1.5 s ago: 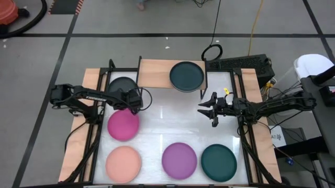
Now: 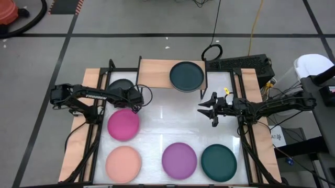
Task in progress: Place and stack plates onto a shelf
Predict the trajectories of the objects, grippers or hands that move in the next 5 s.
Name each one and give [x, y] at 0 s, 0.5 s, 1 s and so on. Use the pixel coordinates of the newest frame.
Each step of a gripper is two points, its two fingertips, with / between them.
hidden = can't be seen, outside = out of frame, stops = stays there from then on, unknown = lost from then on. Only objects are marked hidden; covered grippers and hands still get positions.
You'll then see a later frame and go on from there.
dark gray plate: [122, 92] [122, 80] [123, 68] [156, 63] [179, 70] [185, 73] stops
robot's left gripper: [130, 99]/[130, 99] [127, 94]/[127, 94] [125, 81]/[125, 81] [161, 77]/[161, 77] [178, 87]/[178, 87] [181, 89]/[181, 89] [182, 87]/[182, 88] [184, 82]/[184, 87] [170, 72]/[172, 78] [158, 80]/[160, 85] [156, 87]/[158, 90]

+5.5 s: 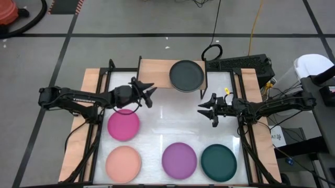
dark green plate: [219, 163] [219, 163] [219, 163] [219, 163] [218, 162] [216, 160] [210, 153] [191, 123] [181, 93] [161, 75] [153, 73]
robot's left gripper: [154, 84]/[157, 87] [158, 90]/[160, 94] [156, 93]/[158, 98] [150, 96]/[152, 101] [149, 95]/[151, 100] [149, 96]/[151, 100] [149, 96]/[151, 100] [149, 96]/[151, 100] [142, 94]/[144, 98] [137, 92]/[139, 97] [136, 93]/[138, 97]
robot's right gripper: [198, 110]/[198, 106] [199, 118]/[198, 113] [198, 128]/[196, 123] [203, 139]/[201, 134] [210, 147]/[208, 143] [211, 145]/[211, 144] [207, 138]/[207, 138] [198, 105]/[198, 105] [194, 79]/[194, 79] [174, 63]/[174, 63] [165, 62]/[165, 62]

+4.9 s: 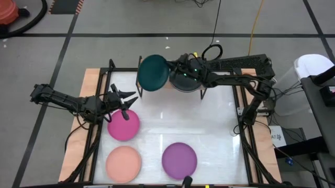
robot's left gripper: [136, 92]/[138, 97] [136, 93]/[138, 97] [136, 93]/[138, 97] [136, 93]/[138, 97] [136, 93]/[138, 98] [137, 94]/[139, 98] [138, 95]/[140, 99] [149, 104]/[150, 109] [150, 112]/[152, 116] [140, 123]/[143, 126] [137, 126]/[140, 129]
robot's right gripper: [165, 61]/[165, 61] [166, 62]/[166, 62] [168, 60]/[168, 60] [168, 60]/[168, 60] [169, 59]/[169, 59] [168, 61]/[170, 59] [165, 64]/[167, 61] [179, 100]/[179, 96] [193, 111]/[194, 107] stops

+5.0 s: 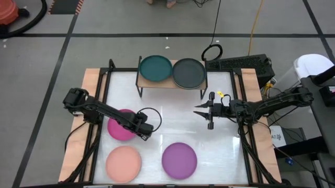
magenta plate: [124, 125] [124, 122] [151, 111] [160, 81] [158, 64] [157, 69] [156, 67] stops
robot's left gripper: [137, 127]/[140, 129] [136, 128]/[137, 129] [152, 133]/[152, 133] [162, 95]/[162, 95] [158, 76]/[158, 76] [157, 79]/[157, 81] [154, 75]/[156, 81] [161, 79]/[163, 85] [161, 94]/[163, 101] [158, 105]/[160, 111] [158, 108]/[159, 114]
robot's right gripper: [194, 111]/[194, 107] [194, 111]/[194, 107] [194, 111]/[194, 107] [194, 110]/[194, 106] [194, 110]/[194, 106] [194, 110]/[194, 106] [194, 110]/[194, 106] [193, 112]/[194, 109] [194, 122]/[194, 118] [186, 136]/[185, 132] [190, 146]/[189, 142]

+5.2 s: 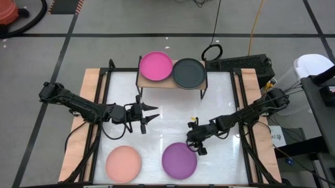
purple plate: [180, 161] [180, 161] [181, 160] [183, 157] [178, 143] [165, 101] [159, 64] [155, 65] stops
robot's left gripper: [158, 108]/[159, 114] [158, 107]/[160, 113] [159, 106]/[160, 112] [159, 106]/[160, 112] [147, 102]/[149, 107] [132, 97]/[134, 102] [133, 98]/[135, 103] [134, 100]/[136, 104] [134, 101]/[136, 106] [136, 103]/[138, 108] [137, 102]/[139, 107]
robot's right gripper: [187, 146]/[186, 143] [184, 144]/[183, 140] [183, 145]/[182, 141] [182, 143]/[182, 142] [179, 131]/[179, 131] [176, 83]/[176, 83] [169, 50]/[169, 50] [167, 55]/[167, 55] [164, 58]/[166, 56] [162, 81]/[162, 77] [158, 87]/[158, 85]

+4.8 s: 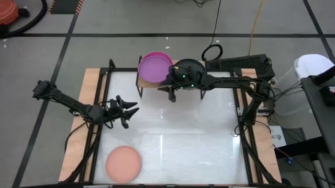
peach plate: [124, 164] [124, 164] [124, 164] [124, 164] [124, 164] [123, 165] [127, 169] [149, 116] [159, 73] [159, 64] [157, 64]
robot's left gripper: [138, 103]/[139, 108] [137, 101]/[139, 106] [141, 109]/[142, 114] [148, 123]/[149, 129] [141, 137]/[141, 142] [132, 148]/[132, 153] [131, 151]/[131, 152] [146, 110]/[146, 110] [145, 59]/[145, 59] [145, 56]/[145, 56] [142, 53]/[146, 55]
robot's right gripper: [158, 88]/[158, 85] [159, 79]/[159, 77] [160, 96]/[160, 95] [181, 111]/[181, 109] [192, 112]/[192, 110] stops

